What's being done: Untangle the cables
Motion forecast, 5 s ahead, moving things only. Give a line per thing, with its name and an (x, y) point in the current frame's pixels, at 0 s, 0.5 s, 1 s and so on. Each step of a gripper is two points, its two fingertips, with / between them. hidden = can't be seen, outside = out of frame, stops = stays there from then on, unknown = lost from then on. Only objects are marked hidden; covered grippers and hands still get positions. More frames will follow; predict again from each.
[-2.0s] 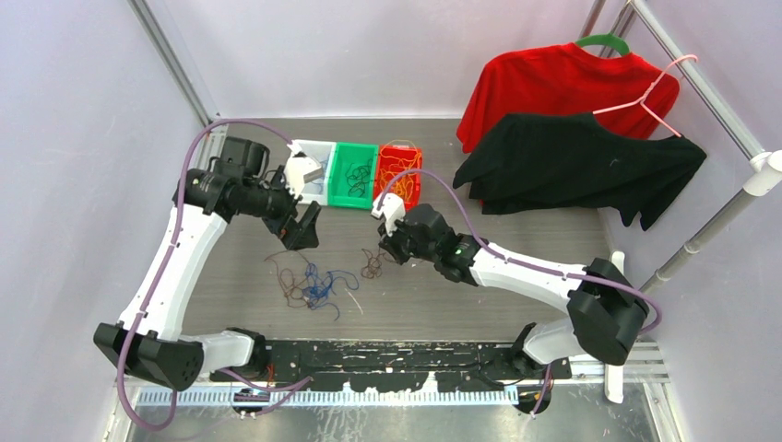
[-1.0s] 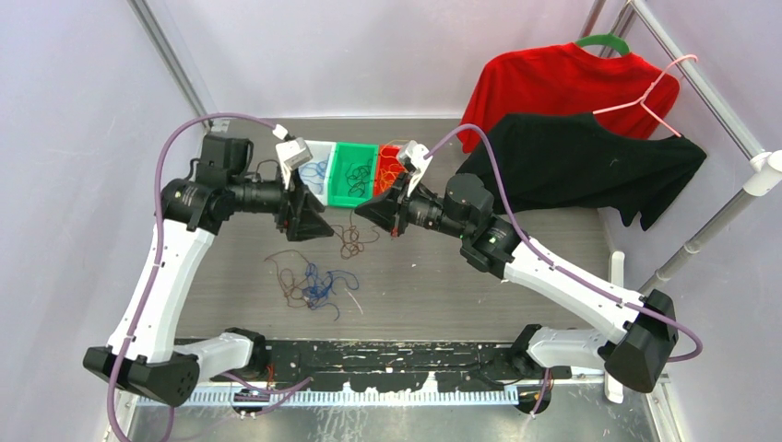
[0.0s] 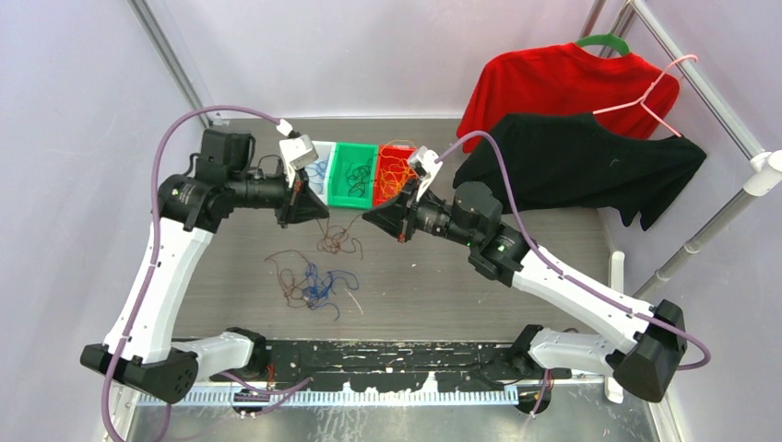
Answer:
short brown cable: (340, 238) (334, 230) (329, 222) (321, 224) (338, 171) (352, 130) (351, 154) (354, 178) (357, 177) (360, 176) (363, 175)
robot's left gripper: (329, 211)/(329, 212) (316, 191)/(316, 192) (314, 180)/(314, 181) (315, 181)/(316, 182) (297, 172)/(319, 199) (275, 172)/(306, 202) (266, 175)/(299, 202) (249, 181)/(283, 202) (245, 203)/(274, 226) (258, 254)/(273, 279) (268, 250)/(274, 272)
robot's right gripper: (364, 213)/(364, 213) (398, 258)/(400, 257) (378, 273)/(396, 257) (317, 219)/(331, 196) (335, 164)/(336, 164) (348, 147)/(348, 147) (349, 156)/(349, 156) (350, 176)/(360, 171) (344, 171)/(353, 167) (368, 192)/(378, 188) (355, 177)/(371, 171)

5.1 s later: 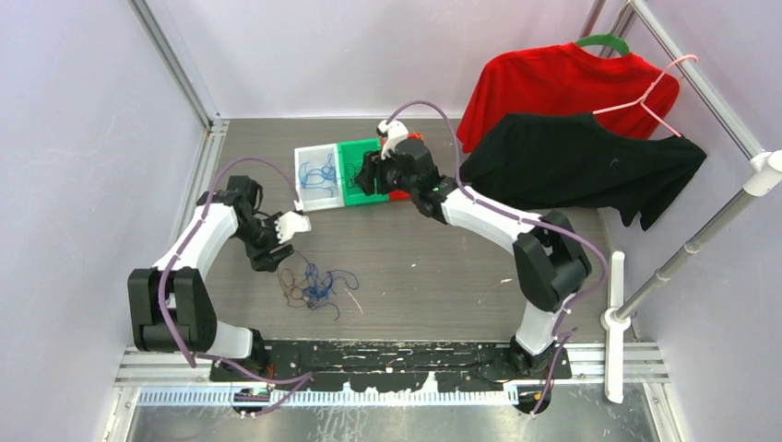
long brown cable: (291, 278) (293, 280) (290, 245) (284, 250) (273, 235) (268, 208) (259, 177) (250, 172) (258, 182) (277, 181) (293, 189)
blue cable: (323, 288) (323, 288) (320, 270) (312, 280) (299, 255) (303, 237) (305, 220) (283, 222) (282, 233) (313, 234) (355, 228)
dark blue cable: (318, 289) (318, 289) (315, 266) (309, 274) (298, 253) (302, 235) (303, 216) (282, 215) (282, 224) (310, 226) (352, 221)
robot's left gripper: (271, 250)/(276, 270) (278, 262)/(278, 264) (267, 199)/(267, 200) (264, 194)/(265, 196) (261, 185)/(262, 186) (254, 167)/(254, 169) (205, 83)/(207, 84) (234, 117)/(236, 118) (240, 125)/(242, 127) (241, 126)/(242, 127) (235, 157)/(236, 158)
robot's right gripper: (357, 179)/(373, 173) (364, 195)/(378, 188) (329, 215)/(346, 200) (271, 223)/(285, 200) (269, 242)/(277, 226) (289, 250)/(294, 243) (321, 262)/(326, 255) (309, 241)/(323, 220) (295, 238)/(304, 220) (311, 226)/(311, 226) (368, 210)/(368, 210)

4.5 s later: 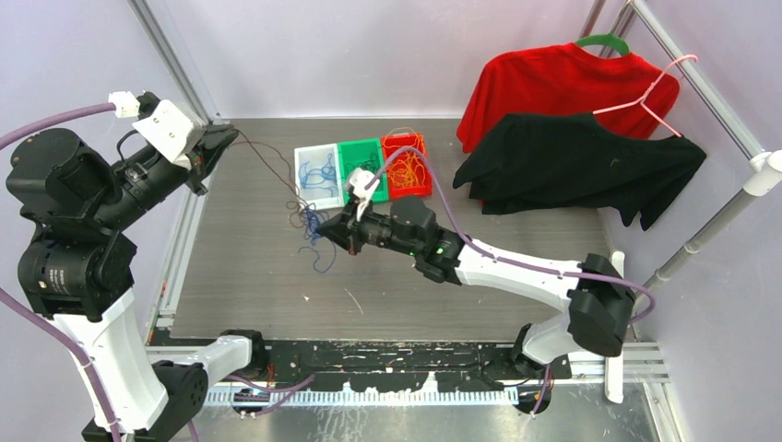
long brown cable: (279, 181) (294, 189) (301, 182) (275, 172) (256, 162) (257, 200) (269, 213) (296, 233) (285, 267) (275, 276) (274, 282)
blue cable: (315, 234) (359, 228) (377, 230) (384, 238) (342, 232) (271, 232) (279, 246) (351, 290) (346, 308) (333, 315) (331, 316)
dark blue cable: (313, 226) (355, 221) (375, 226) (383, 235) (338, 230) (269, 231) (279, 246) (349, 289) (345, 306) (333, 313) (331, 314)
robot's left gripper: (238, 124)/(239, 126) (232, 162)/(233, 163) (202, 126)/(203, 127) (189, 102)/(190, 103) (163, 38)/(165, 39) (235, 156)/(236, 157) (235, 155)/(236, 156) (253, 180)/(254, 181) (246, 215)/(247, 215) (233, 212)/(234, 213) (234, 220)/(244, 230)
robot's right gripper: (318, 226)/(318, 226) (375, 208)/(375, 208) (387, 223)/(387, 223) (396, 231)/(396, 231) (382, 246)/(384, 244) (376, 246)/(381, 242) (353, 262)/(366, 250) (348, 256)/(362, 243) (364, 271)/(379, 257) (357, 304)/(368, 288) (354, 327)/(362, 314)

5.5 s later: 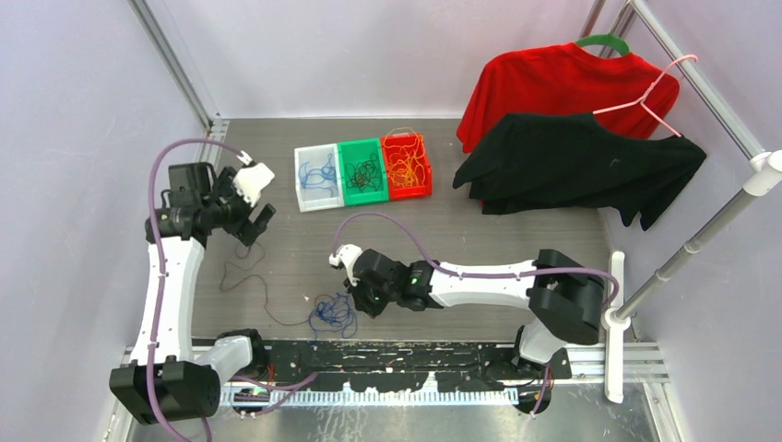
long brown cable: (260, 288) (260, 286) (265, 285) (271, 278) (278, 266) (279, 271) (272, 265) (276, 254) (284, 258) stops
blue cable: (334, 315) (330, 317) (336, 296) (331, 275) (310, 265) (308, 275) (305, 254) (312, 241) (312, 235) (311, 222) (310, 182)
dark blue cable: (334, 314) (330, 316) (336, 296) (331, 275) (310, 265) (308, 277) (305, 261) (312, 251) (311, 246) (308, 237) (315, 208)
robot's left gripper: (240, 203)/(266, 227) (250, 193)/(275, 218) (249, 194)/(275, 219) (274, 198)/(292, 223) (301, 223)/(308, 244) (311, 240)/(312, 247) (306, 224)/(307, 225) (305, 195)/(305, 197) (305, 189)/(306, 190) (307, 179)/(307, 180) (305, 146)/(306, 147)
robot's right gripper: (358, 305)/(358, 305) (351, 317)/(362, 303) (359, 314)/(359, 314) (346, 252)/(346, 252) (321, 237)/(321, 237) (314, 247)/(314, 247) (318, 241)/(323, 229) (320, 208)/(335, 185) (303, 214)/(310, 192) (292, 205)/(296, 193) (297, 219)/(302, 210)

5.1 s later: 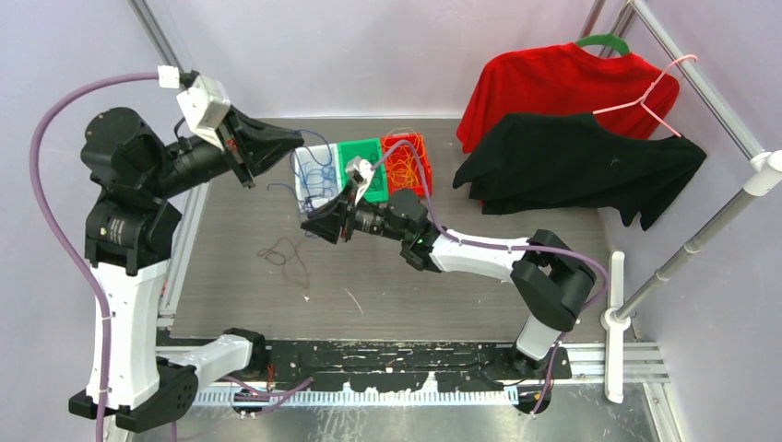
long brown cable: (285, 259) (306, 249) (307, 252) (310, 252) (308, 257) (307, 260) (320, 260) (336, 262) (340, 263) (345, 260) (348, 259)
blue cable: (310, 175) (301, 147) (307, 177) (314, 183) (312, 169) (307, 153) (288, 135) (273, 103) (236, 124) (266, 115) (300, 105)
dark blue cable: (316, 203) (320, 205) (314, 231) (323, 233) (323, 236) (326, 240) (345, 253) (374, 274) (381, 279) stops
robot's left gripper: (303, 134)/(303, 136) (272, 84)/(273, 85) (291, 124)/(292, 125) (298, 133)/(299, 135) (302, 127)/(303, 129) (287, 92)/(288, 93) (262, 69)/(263, 70) outside outside (239, 11)/(240, 12) (286, 23)/(287, 24)
robot's right gripper: (302, 223)/(307, 215) (334, 245)/(340, 239) (329, 222)/(340, 200) (311, 185)/(318, 172) (290, 195)/(291, 193) (309, 230)/(312, 225) (324, 235)/(328, 229) (356, 258)/(362, 251) (357, 250)/(369, 238) (349, 202)/(363, 192) (349, 188)/(363, 180)

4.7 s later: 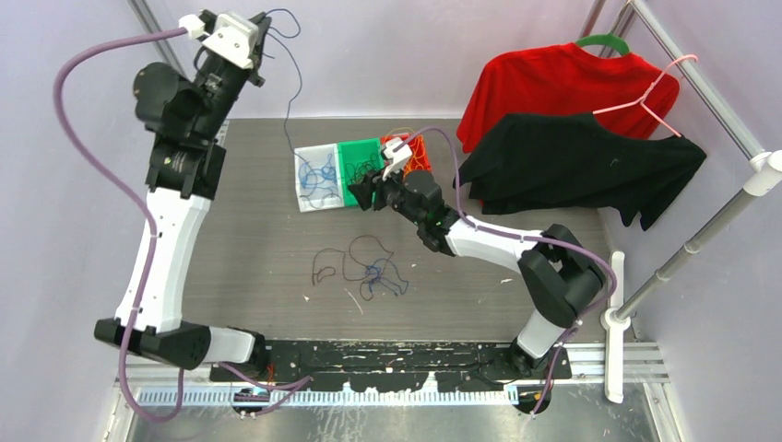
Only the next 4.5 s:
blue cable: (293, 104) (304, 105) (301, 98) (302, 102) (292, 102) (291, 110) (309, 124) (318, 146) (318, 169) (319, 180)
robot's left gripper: (267, 14)/(268, 15) (283, 16)/(284, 17) outside/(272, 0) (276, 12)/(277, 13) (251, 6)/(252, 7) (254, 23)/(255, 24) (296, 59)/(297, 59) (303, 110)/(304, 110) (312, 134)/(313, 135) (318, 157)/(318, 158)
robot's right gripper: (349, 187)/(363, 179) (349, 188)/(363, 180) (353, 195)/(366, 188) (356, 191)/(368, 185) (358, 195)/(368, 189) (359, 199)/(369, 193) (365, 200)/(375, 195) (374, 195)/(384, 191) (379, 195)/(389, 191) (385, 188)/(395, 185)

